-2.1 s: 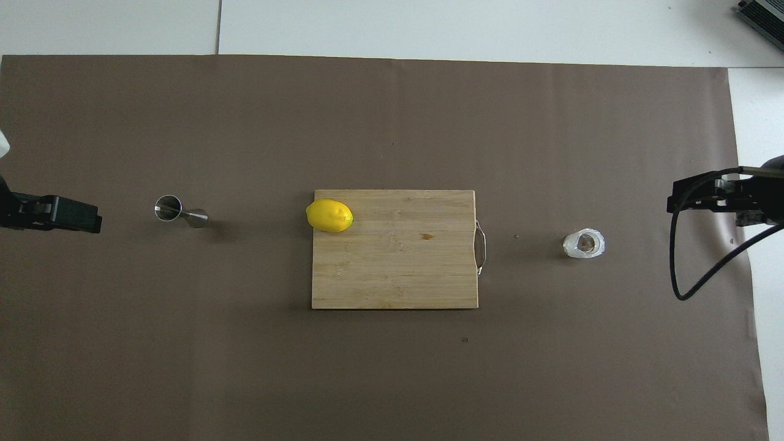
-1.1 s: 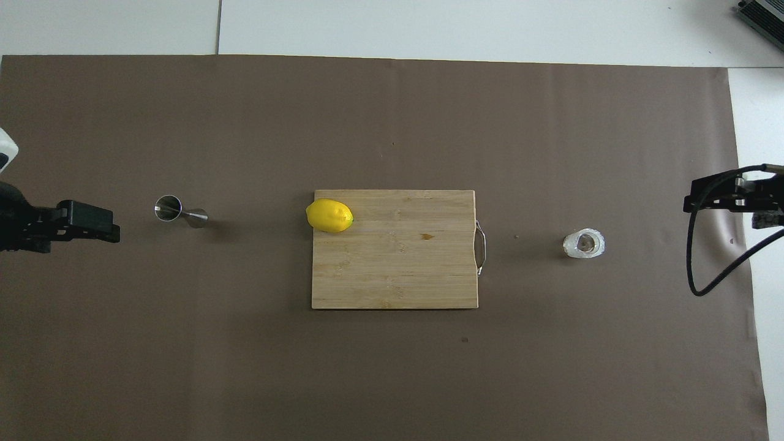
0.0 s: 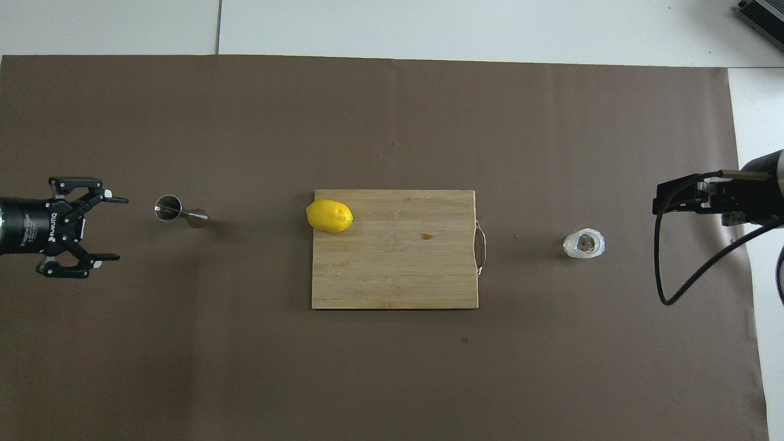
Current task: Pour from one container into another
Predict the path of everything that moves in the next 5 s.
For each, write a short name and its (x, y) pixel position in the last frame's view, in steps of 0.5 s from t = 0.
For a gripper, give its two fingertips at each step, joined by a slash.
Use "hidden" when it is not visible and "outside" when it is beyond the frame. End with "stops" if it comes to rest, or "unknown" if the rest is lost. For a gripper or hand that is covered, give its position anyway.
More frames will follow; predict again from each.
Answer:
robot's left gripper: (129, 196)/(123, 247) (141, 177)/(145, 225) (160, 173)/(165, 220) (168, 177)/(173, 223) (167, 177)/(172, 222) (172, 181)/(177, 224) (171, 181)/(175, 223) (170, 184)/(172, 224) (171, 187)/(173, 220) stops

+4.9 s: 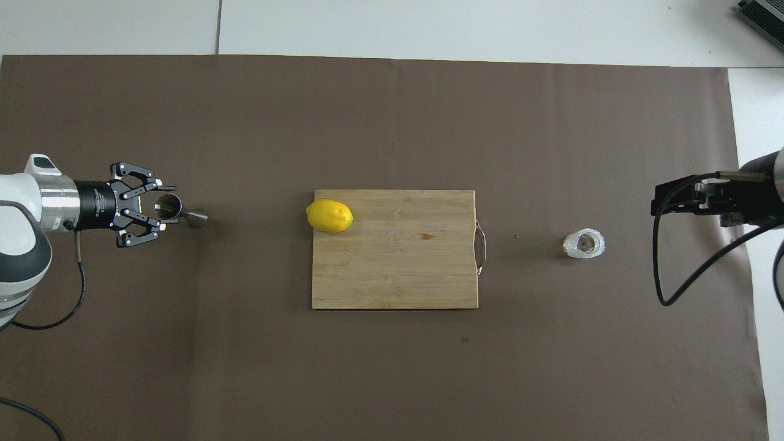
metal jigger: (178, 211) (176, 209) (174, 202) (179, 194) (349, 197) (399, 213) (417, 234) (424, 245) (428, 250) (430, 253) (431, 256)
robot's left gripper: (170, 190)/(173, 215) (169, 190)/(171, 214) (165, 180)/(167, 206) (223, 169)/(225, 195) (351, 180)/(356, 207) (406, 210)/(411, 237) (417, 220)/(422, 245) (423, 231)/(428, 256) (424, 233)/(430, 262) (405, 212)/(412, 262) (306, 178)/(302, 236)
robot's right gripper: (721, 218)/(656, 208) (721, 218)/(656, 208) (721, 218)/(656, 208) (721, 218)/(656, 208) (721, 218)/(656, 209) (721, 218)/(656, 209) (721, 218)/(656, 209) (721, 219)/(656, 209) (721, 219)/(656, 209) (721, 217)/(655, 211) (713, 204)/(652, 216)

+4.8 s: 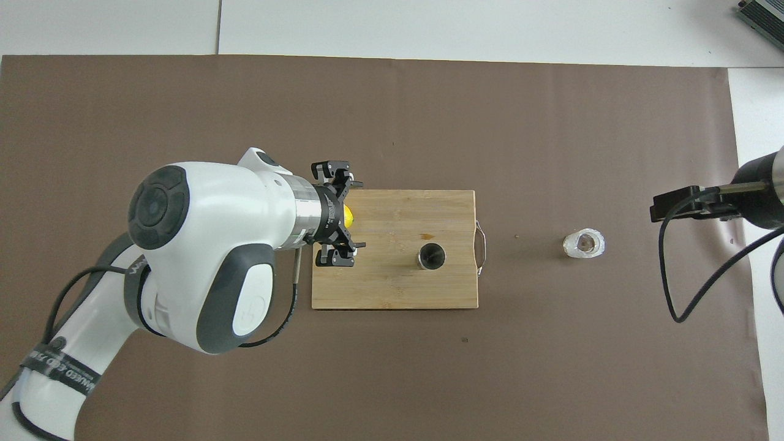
small clear glass: (584, 244) (584, 244) (584, 244) (584, 244) (584, 244) (584, 244) (584, 244) (584, 244) (584, 244) (578, 242) (568, 238)
robot's left gripper: (351, 183)/(354, 238) (231, 179)/(217, 238) (167, 188)/(122, 224) (113, 197)/(54, 201) (88, 197)/(20, 196) (83, 204)/(14, 203) stops
robot's right gripper: (720, 211)/(655, 213) (696, 207)/(648, 239) (669, 210)/(650, 258) (645, 221)/(645, 269) (615, 216)/(620, 262) (592, 220)/(597, 263) (582, 222)/(587, 264) (578, 224)/(583, 266) (574, 227)/(578, 266) (571, 234)/(574, 257) (552, 224)/(553, 248)

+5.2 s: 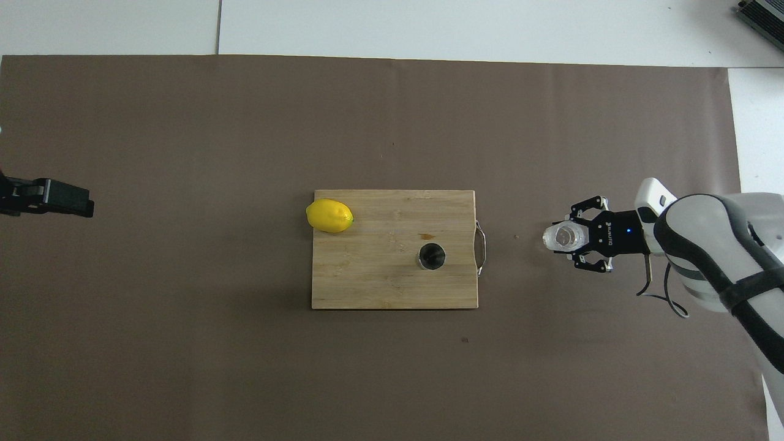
small clear glass: (565, 236) (526, 227) (498, 225) (489, 230) (475, 241) (464, 245) (460, 246) (455, 249) hidden hidden hidden
robot's right gripper: (544, 219)/(545, 243) (518, 215)/(517, 240) (489, 215)/(487, 241) (491, 218)/(490, 245) (478, 228)/(478, 256) (471, 230)/(470, 258) (470, 230)/(469, 257) (464, 232)/(463, 259) (463, 229)/(464, 256) (459, 231)/(462, 257) (457, 231)/(460, 257)

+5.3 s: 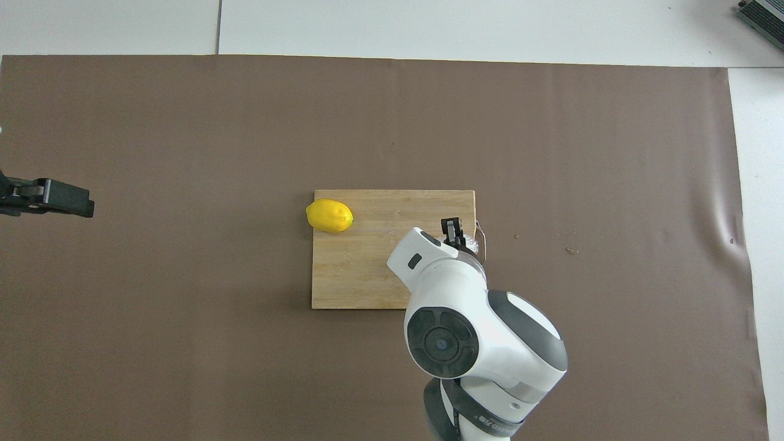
small clear glass: (463, 247) (463, 247) (463, 247) (463, 247) hidden hidden (494, 228) (513, 225) (552, 225) (568, 235) (570, 242)
robot's right gripper: (457, 231)/(460, 257) (458, 231)/(462, 257) (458, 230)/(462, 256) (458, 230)/(461, 256) (457, 229)/(458, 256) (465, 225)/(466, 252) (488, 216)/(489, 244) (522, 208)/(523, 235) (549, 211)/(551, 237) (558, 224)/(561, 249) (561, 234)/(563, 257)

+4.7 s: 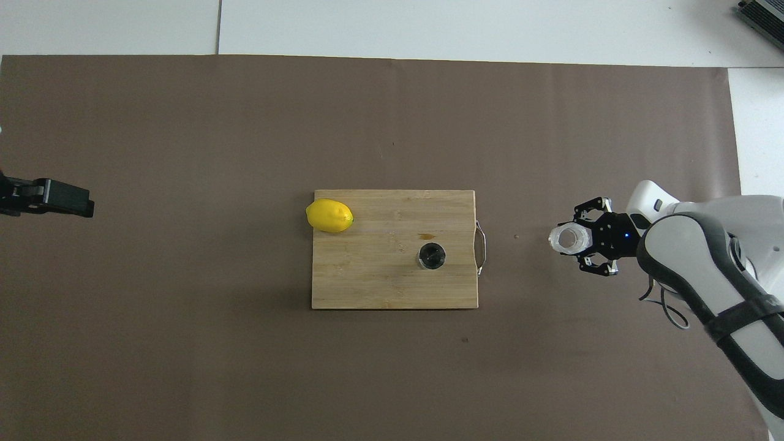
robot's right gripper: (560, 226)/(562, 250) (561, 234)/(564, 258) (564, 228)/(567, 265) (573, 217)/(576, 261) (601, 191)/(592, 239) (629, 186)/(611, 236) (659, 179)/(622, 218) (688, 168)/(630, 189) (700, 171)/(636, 168) (703, 195)/(635, 192) (705, 200)/(637, 197)

